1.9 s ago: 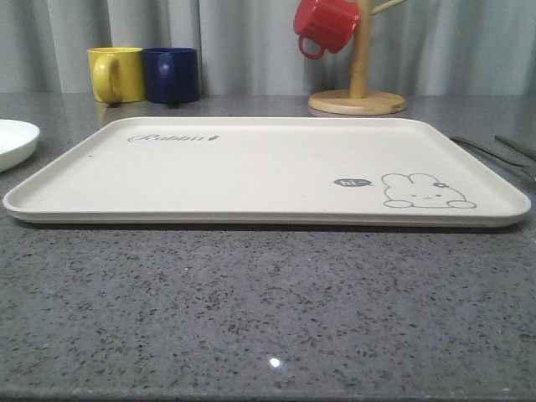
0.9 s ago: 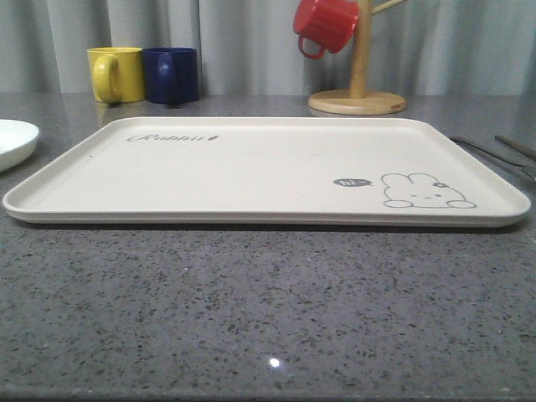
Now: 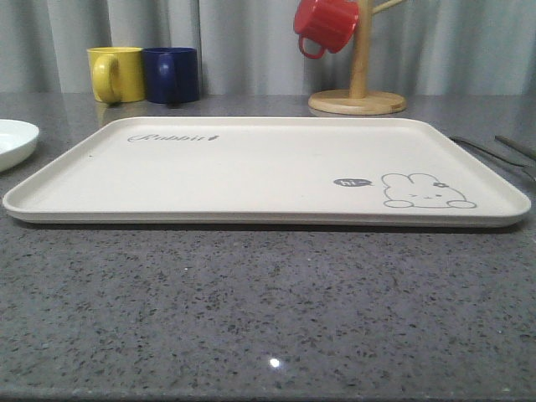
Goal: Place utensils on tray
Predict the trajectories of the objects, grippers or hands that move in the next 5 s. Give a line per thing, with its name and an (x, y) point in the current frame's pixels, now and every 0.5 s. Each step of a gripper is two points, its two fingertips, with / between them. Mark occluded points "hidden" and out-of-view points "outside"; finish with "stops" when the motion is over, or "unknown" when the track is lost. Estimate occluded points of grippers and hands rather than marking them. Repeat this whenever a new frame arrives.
white plate: (16, 144) (16, 144) (16, 144) (16, 144) (16, 144) (17, 143) (12, 79) (63, 47) (157, 67) (191, 126) (187, 143)
left gripper: outside outside outside outside outside outside outside outside (84, 69)/(76, 80) (123, 120)/(114, 130) (121, 132)/(112, 142)

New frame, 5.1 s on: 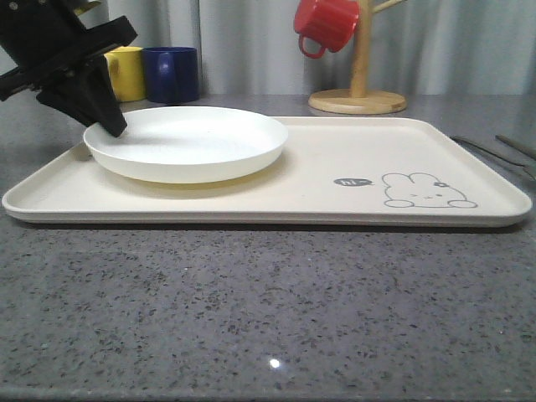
white plate: (186, 144) (187, 148) (189, 152) (190, 157) stops

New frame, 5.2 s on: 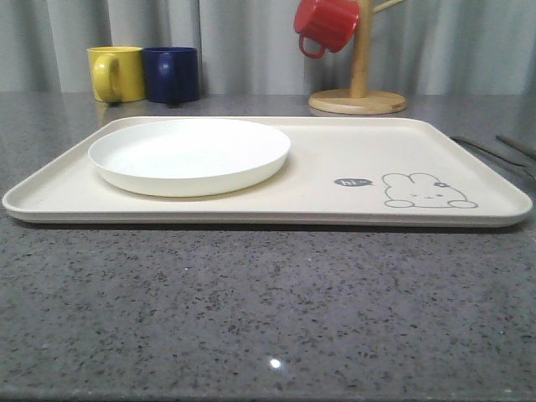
metal fork: (504, 158) (504, 158) (504, 158) (502, 157) (499, 91) (440, 101) (367, 129) (337, 155) (337, 168) stops
right gripper: outside (490, 148)/(534, 147) (494, 156)/(527, 155) (501, 168)/(513, 169) (499, 102)/(511, 103) (436, 107)/(448, 107) (358, 130)/(370, 129) (325, 153)/(338, 151) (324, 167)/(336, 166) (322, 167)/(346, 165) (343, 138)/(389, 137)

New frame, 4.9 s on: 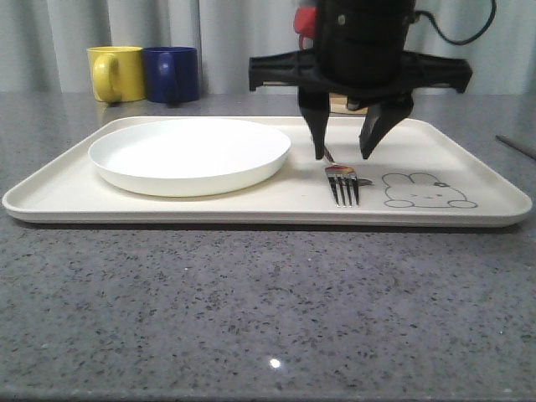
metal chopsticks: (519, 148) (519, 148) (519, 148) (519, 148) (520, 143) (521, 131) (508, 106) (445, 125) (379, 158) (375, 174) (368, 173)
right gripper: (319, 158)/(365, 157) (437, 58)/(486, 54) (524, 91)/(534, 90) outside (533, 158)/(534, 159) (534, 144)/(534, 145) (513, 113)/(518, 114) (421, 114)/(435, 115) (361, 148)/(376, 148) (357, 162)/(378, 163) (348, 149)/(391, 154)

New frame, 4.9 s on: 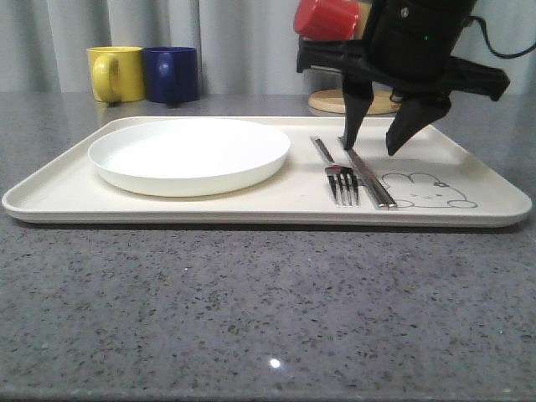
metal spoon: hidden hidden hidden hidden hidden hidden hidden (493, 104) (440, 161) (426, 173) (424, 175)
right gripper: (348, 149)/(391, 154) outside outside outside outside outside outside (463, 95)/(477, 97) (415, 150)/(429, 150) (401, 160)/(428, 162) outside

